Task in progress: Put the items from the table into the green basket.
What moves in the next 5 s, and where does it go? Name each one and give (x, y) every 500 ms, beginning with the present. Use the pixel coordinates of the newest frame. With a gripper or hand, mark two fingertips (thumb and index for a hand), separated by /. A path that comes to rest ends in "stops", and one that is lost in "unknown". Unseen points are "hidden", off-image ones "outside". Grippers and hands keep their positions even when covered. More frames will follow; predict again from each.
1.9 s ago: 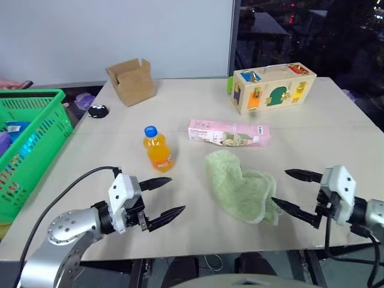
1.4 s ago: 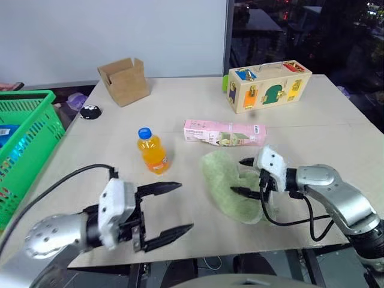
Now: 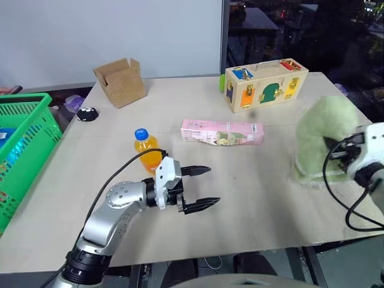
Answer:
light green towel: (325, 140) (363, 162) (364, 164) (352, 163) (371, 167) (379, 174) (380, 175) (375, 169) (369, 161) (369, 160) (371, 164)
long pink carton: (223, 133) (223, 133) (226, 133) (218, 133) (234, 133) (243, 135) (249, 138) (234, 145) (213, 153) (202, 155) (167, 138)
orange soda bottle with blue cap: (149, 153) (149, 153) (152, 152) (146, 154) (162, 148) (171, 145) (172, 145) (165, 147) (157, 149) (155, 149) (159, 148)
left gripper: (212, 169)/(221, 198) (217, 163)/(227, 193) (214, 163)/(226, 192) (201, 157)/(217, 183) (192, 171)/(211, 198) (184, 168)/(208, 194) (181, 159)/(204, 182) (191, 155)/(210, 169) (203, 153)/(218, 156) (198, 148)/(214, 148) (164, 130)/(178, 126)
right gripper: (325, 136)/(323, 139) (359, 156)/(355, 161) (361, 144)/(342, 155) (293, 109)/(274, 128) (253, 120)/(246, 137) (251, 126)/(246, 144) (262, 131)/(258, 148) (250, 149)/(244, 162) (232, 171)/(223, 179) (226, 158)/(218, 176) (220, 136)/(213, 163)
human hand: (12, 89)/(9, 93) (12, 91)/(10, 94) (16, 89)/(14, 92) (5, 94)/(2, 98) (35, 81)/(31, 84) (50, 75)/(45, 79) (52, 74)/(47, 78) (39, 78)/(35, 83) (23, 84)/(19, 89) stops

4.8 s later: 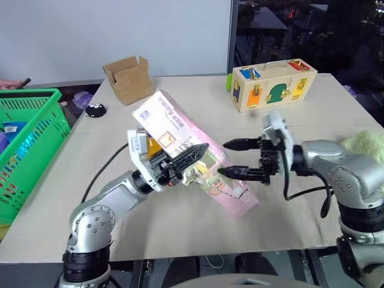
light green towel: (370, 161) (374, 173) (378, 186) (376, 185) (374, 183) (372, 175) (361, 164) (355, 161) (363, 170) (372, 182) (372, 181)
long pink carton: (196, 153) (108, 109) (23, 77) (2, 91) hidden hidden hidden hidden hidden hidden hidden
orange soda bottle with blue cap: (156, 149) (166, 146) (176, 143) (172, 143) (170, 143) (165, 144) (157, 146) (133, 129) (68, 113) (2, 112) (1, 130)
left gripper: (194, 145)/(209, 144) (96, 100)/(104, 90) (5, 60)/(5, 41) outside outside (105, 128)/(126, 144) (151, 141)/(167, 155) (141, 121)/(157, 132) (74, 104)/(86, 110) (1, 100)/(6, 103) (0, 117)/(4, 120)
right gripper: (223, 145)/(217, 170) (200, 123)/(191, 153) (169, 104)/(156, 138) (156, 100)/(144, 136) (165, 101)/(153, 137) (197, 109)/(184, 140) (223, 117)/(207, 144) (211, 115)/(196, 143) (182, 105)/(168, 139) (157, 95)/(144, 136) (158, 98)/(147, 139)
human hand: (22, 82)/(18, 88) outside outside (51, 65)/(46, 69) (47, 66)/(42, 69) (41, 71)/(36, 74) (15, 82)/(12, 86) (5, 86)/(2, 90) (25, 78)/(21, 82) (49, 68)/(44, 71) (48, 68)/(43, 71)

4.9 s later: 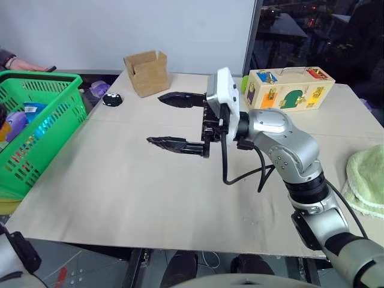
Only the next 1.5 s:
light green towel: (372, 181) (372, 181) (373, 182) (370, 169)
orange soda bottle with blue cap: (1, 130) hidden (18, 167) (5, 182)
left gripper: (0, 117)/(4, 120) outside (10, 88)/(13, 109) (162, 127)/(182, 140)
right gripper: (157, 98)/(146, 139) (160, 100)/(149, 140) (167, 106)/(157, 143) (250, 124)/(232, 143)
human hand: (48, 68)/(43, 71) (49, 67)/(44, 70) (52, 68)/(47, 70) (32, 76)/(28, 80)

